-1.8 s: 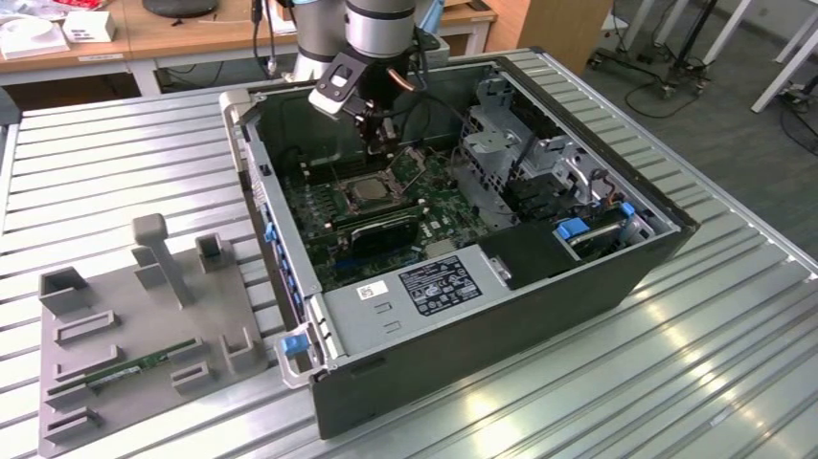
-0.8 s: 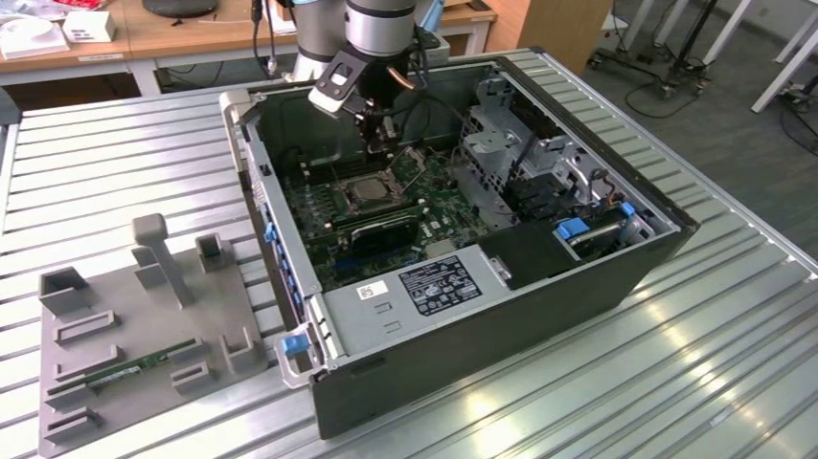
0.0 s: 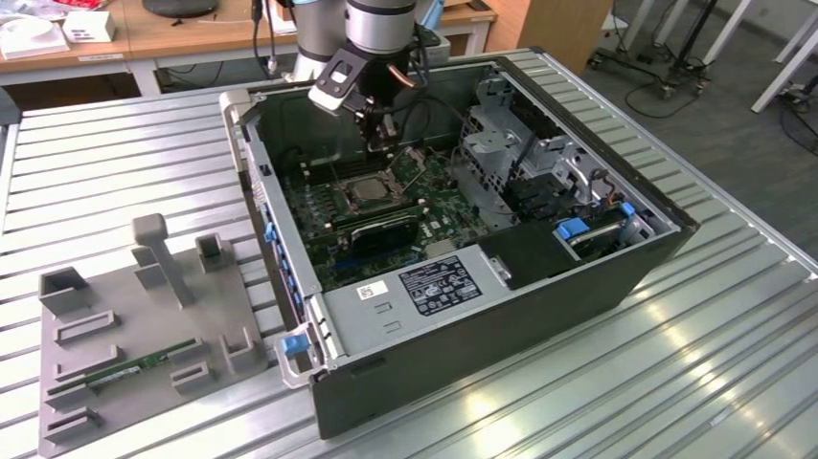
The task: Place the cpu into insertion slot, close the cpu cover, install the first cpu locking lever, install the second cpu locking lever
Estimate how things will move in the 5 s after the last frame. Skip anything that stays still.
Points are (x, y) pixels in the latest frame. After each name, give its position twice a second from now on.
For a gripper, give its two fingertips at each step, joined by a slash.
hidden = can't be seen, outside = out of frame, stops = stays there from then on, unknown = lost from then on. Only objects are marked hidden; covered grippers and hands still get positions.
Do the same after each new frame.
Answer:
black robot gripper: (374, 156)/(380, 161) (376, 154)/(381, 160) (377, 153)/(382, 159) (379, 152)/(384, 157) (384, 151)/(389, 156) (394, 150)/(399, 155) (404, 148)/(409, 153) (415, 144)/(420, 149) (426, 142)/(431, 147) (431, 141)/(436, 146) (434, 141)/(439, 146)

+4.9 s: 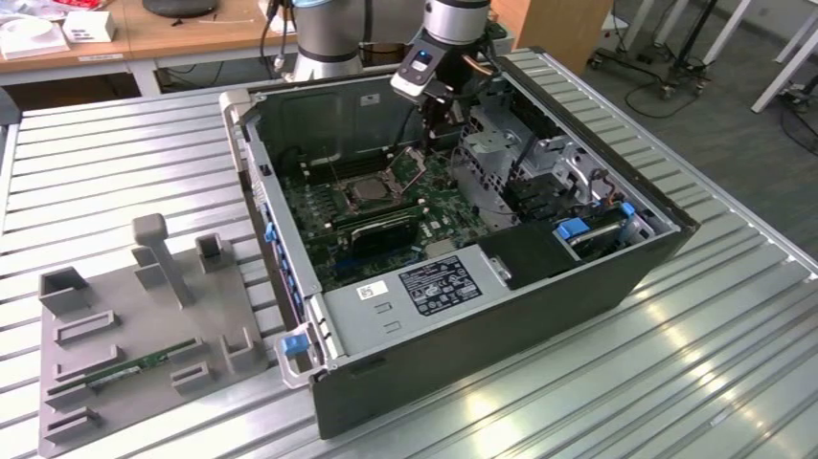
metal CPU socket cover: (406, 171) (406, 171) (406, 171) (406, 171) (406, 171) (404, 171) (399, 170) (395, 170) (383, 180) (371, 190) (371, 190)
black robot gripper: (435, 140)/(440, 145) (433, 143)/(438, 149) (432, 147)/(437, 152) (430, 150)/(435, 155) (429, 153)/(434, 158) (423, 155)/(428, 160) (415, 157)/(420, 162) (406, 158)/(412, 163) (394, 161)/(399, 165) (381, 163)/(386, 167) (372, 165)/(377, 169)

